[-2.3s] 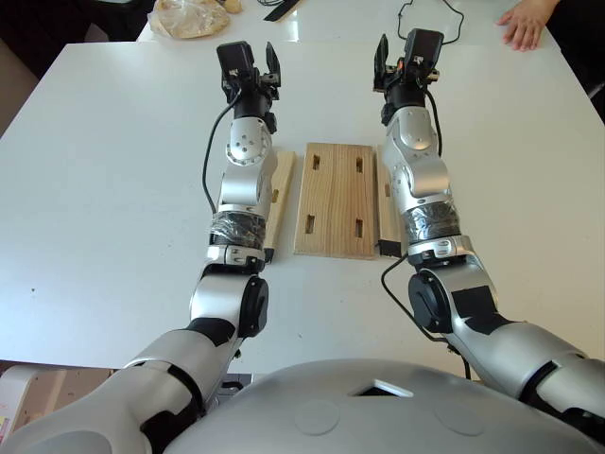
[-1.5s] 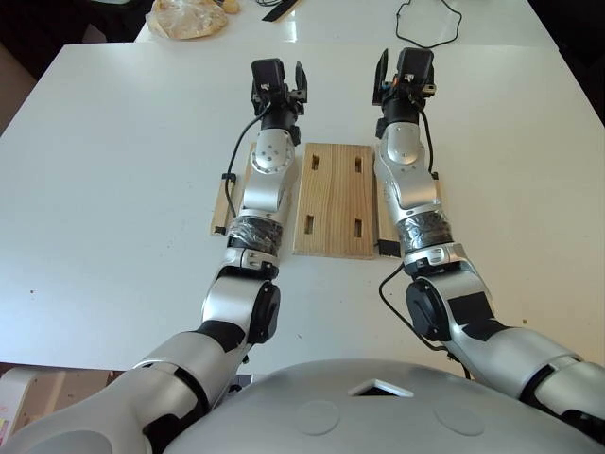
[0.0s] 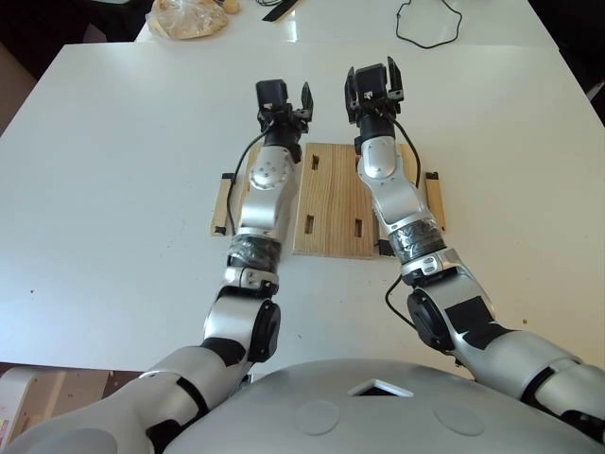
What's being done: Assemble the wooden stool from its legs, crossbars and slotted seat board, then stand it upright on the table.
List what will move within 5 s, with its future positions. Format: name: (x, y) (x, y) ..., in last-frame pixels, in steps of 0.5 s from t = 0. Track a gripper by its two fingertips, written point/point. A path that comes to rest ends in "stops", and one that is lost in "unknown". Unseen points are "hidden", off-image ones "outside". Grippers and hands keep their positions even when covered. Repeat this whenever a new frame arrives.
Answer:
short wooden crossbar: (223, 204) (223, 204) (223, 204) (223, 204) (211, 112) (219, 32) (295, 15) (321, 42) (334, 59) (351, 83) (405, 143)
left gripper: (268, 82)/(306, 81) (247, 125)/(280, 126) (226, 169)/(255, 171) (205, 212)/(229, 216) (195, 131)/(217, 132) (205, 61)/(223, 60) (281, 48)/(290, 46) (295, 83)/(306, 85) (301, 101)/(314, 106) (275, 111)/(287, 115) (165, 101)/(177, 95)
right gripper: (352, 66)/(389, 56) (360, 70)/(398, 61) (368, 73)/(407, 67) (376, 77)/(416, 72) (365, 81)/(399, 80) (357, 67)/(386, 69) (358, 0)/(383, 0) (350, 0)/(369, 0) (348, 5)/(365, 2) (357, 35)/(373, 26) (396, 135)/(403, 117)

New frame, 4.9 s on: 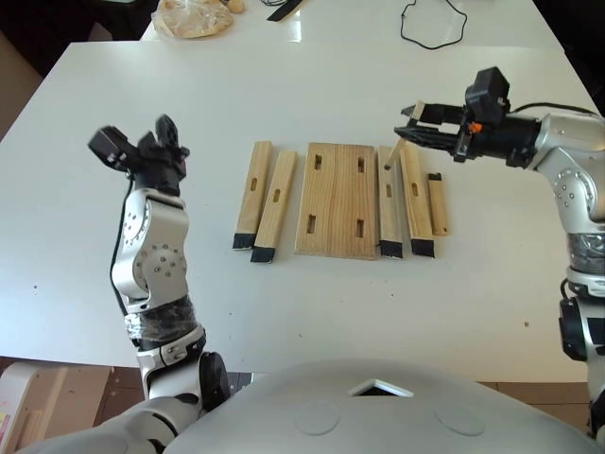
short wooden crossbar: (403, 138) (414, 163) (425, 161) (424, 161) (422, 174) (422, 173) (422, 169) stops
pale slotted wooden leg with black tip: (387, 201) (387, 201) (387, 201) (387, 201) (387, 201) (385, 198) (382, 194) stops
left gripper: (161, 120)/(166, 114) (183, 26)/(220, 15) (202, 22)/(236, 11) (215, 15)/(250, 4) (215, 12)/(251, 0) (210, 13)/(246, 2) (204, 14)/(240, 4) (197, 14)/(233, 3) (186, 14)/(223, 2) (171, 20)/(207, 8) (189, 18)/(224, 8)
right gripper: (394, 130)/(401, 112) (406, 155)/(411, 138) (416, 157)/(419, 140) (415, 159)/(417, 142) (414, 172)/(415, 155) (413, 170)/(416, 153) (412, 163)/(417, 147) (410, 171)/(417, 156) (415, 179)/(425, 162) (429, 148)/(447, 118) (383, 96)/(411, 73)

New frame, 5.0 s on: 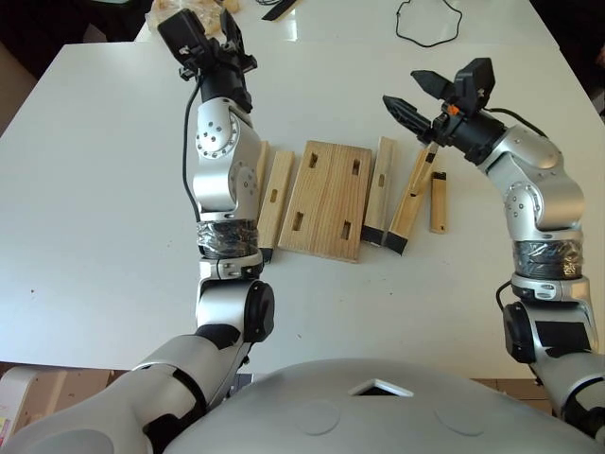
short wooden crossbar: (426, 169) (426, 169) (426, 169) (426, 169) (426, 169) (424, 168) (423, 166) (421, 133) (413, 8) hidden (405, 6)
slotted wooden leg with black tip: (411, 200) (411, 200) (411, 200) (411, 200) (411, 200) (411, 196) (410, 193) (409, 160) (410, 34) (423, 40) (352, 62)
left gripper: (189, 18)/(224, 8) (194, 18)/(230, 8) (177, 45)/(213, 33) (156, 41)/(194, 23) (178, 37)/(217, 20) (199, 31)/(237, 13) (210, 28)/(249, 10) (223, 28)/(259, 12) (266, 8)/(288, 0) (269, 0)/(295, 0) (309, 0)/(335, 0)
right gripper: (383, 96)/(411, 73) (379, 101)/(407, 76) (363, 94)/(398, 71) (381, 190)/(412, 175) (398, 206)/(432, 195) (401, 209)/(434, 200) (403, 212)/(431, 205) (404, 176)/(425, 173) (398, 41)/(422, 44) (414, 59)/(441, 45) (367, 117)/(382, 88)

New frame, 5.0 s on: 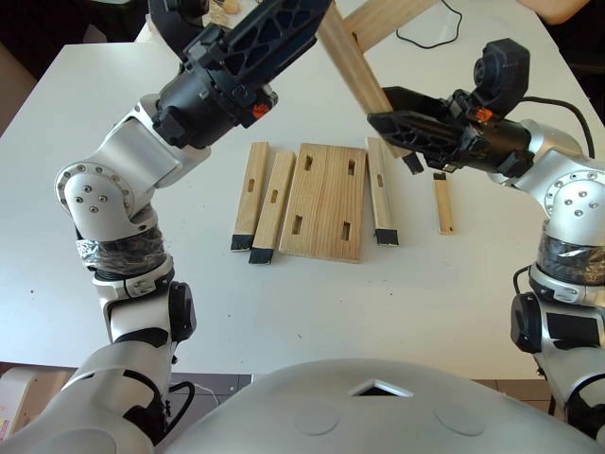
short wooden crossbar: (405, 6) (405, 22) (406, 39) (393, 64) (359, 100) (325, 137) (308, 167) (319, 187) (313, 185) (334, 190) (345, 195)
slotted wooden leg with black tip: (352, 62) (335, 73) (319, 84) (300, 100) (279, 123) (257, 145) (248, 167) (257, 187) (253, 184) (273, 189) (284, 193)
wooden seat board with four slots: (325, 201) (325, 201) (325, 201) (325, 201) (325, 201) (325, 201) (325, 201) (323, 201) (321, 201) (337, 199) (346, 199)
left gripper: (309, 0)/(335, 0) (308, 19)/(335, 17) (306, 38)/(335, 35) (300, 61)/(327, 62) (287, 90)/(306, 103) (274, 120)/(285, 145) (271, 146)/(276, 177) (283, 166)/(285, 198) (279, 165)/(281, 196) (298, 169)/(300, 201) (308, 174)/(310, 205)
right gripper: (367, 117)/(382, 88) (365, 136)/(378, 106) (362, 154)/(373, 124) (368, 162)/(381, 133) (387, 152)/(405, 126) (405, 142)/(430, 119) (416, 138)/(445, 118) (415, 143)/(444, 123) (414, 145)/(442, 126) stops

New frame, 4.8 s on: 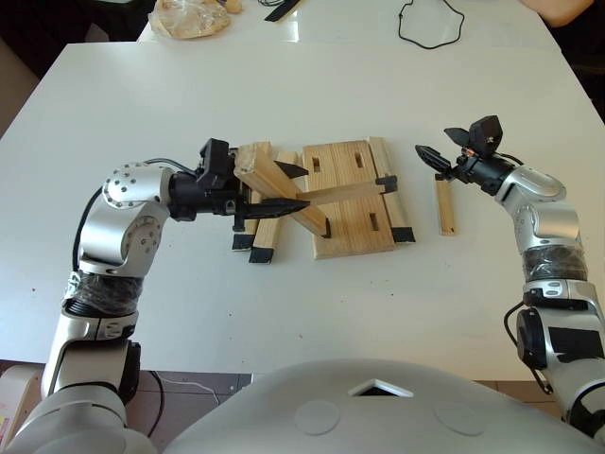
short wooden crossbar: (346, 192) (342, 194) (338, 191) (342, 195) (341, 203) (337, 211) stops
slotted wooden leg with black tip: (285, 192) (282, 189) (281, 184) (285, 187) (282, 199) (276, 215) stops
wooden seat board with four slots: (347, 199) (340, 198) (331, 194) (333, 194) (332, 198) (327, 205) stops
slotted wooden leg with black tip: (250, 196) (250, 196) (250, 196) (250, 196) (250, 196) (250, 196) (250, 196) (249, 196) (244, 196) (239, 196) (224, 135)
left gripper: (309, 172)/(311, 203) (307, 172)/(308, 202) (308, 169)/(307, 197) (312, 173)/(311, 201) (299, 184)/(304, 220) (267, 198)/(285, 237) (244, 202)/(269, 223) (225, 206)/(255, 212) (222, 210)/(251, 215) (220, 214)/(246, 217) (207, 157)/(234, 153)
right gripper: (415, 146)/(443, 130) (412, 151)/(441, 135) (405, 161)/(434, 147) (397, 168)/(425, 156) (395, 172)/(422, 164) (403, 171)/(432, 164) (409, 167)/(439, 161) (414, 165)/(444, 160) (414, 170)/(443, 165) (414, 174)/(441, 171) (415, 131)/(449, 124)

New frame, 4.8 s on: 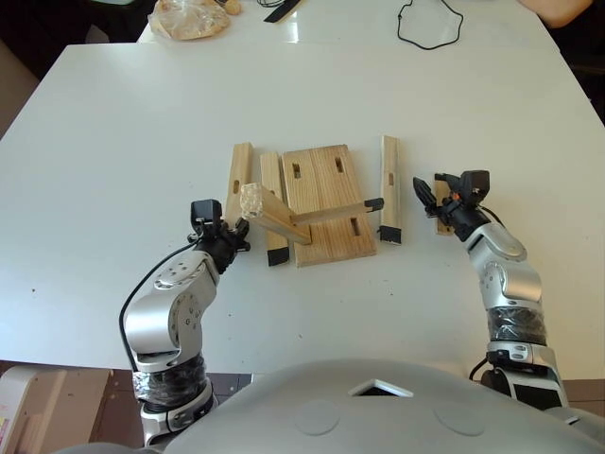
slotted wooden leg with black tip: (236, 196) (205, 44) (273, 10) (326, 32) (343, 46) (354, 59) (376, 54) (392, 100) (405, 149) (415, 176) (411, 192)
left gripper: (218, 217)/(243, 219) (190, 68)/(219, 55) (251, 21)/(283, 35) (283, 65)/(311, 95) (291, 89)/(315, 123) (297, 102)/(320, 139) (287, 89)/(304, 118) (216, 100)/(225, 107) (178, 118)/(184, 112) (180, 128)/(185, 122) (183, 130)/(188, 124)
right gripper: (414, 177)/(441, 174) (416, 62)/(461, 48) (401, 8)/(433, 5) (379, 0)/(401, 0) (379, 0)/(401, 0) (380, 0)/(402, 0) (376, 0)/(400, 0) (371, 78)/(386, 63) (377, 149)/(384, 124) (386, 183)/(389, 155) (380, 205)/(381, 173)

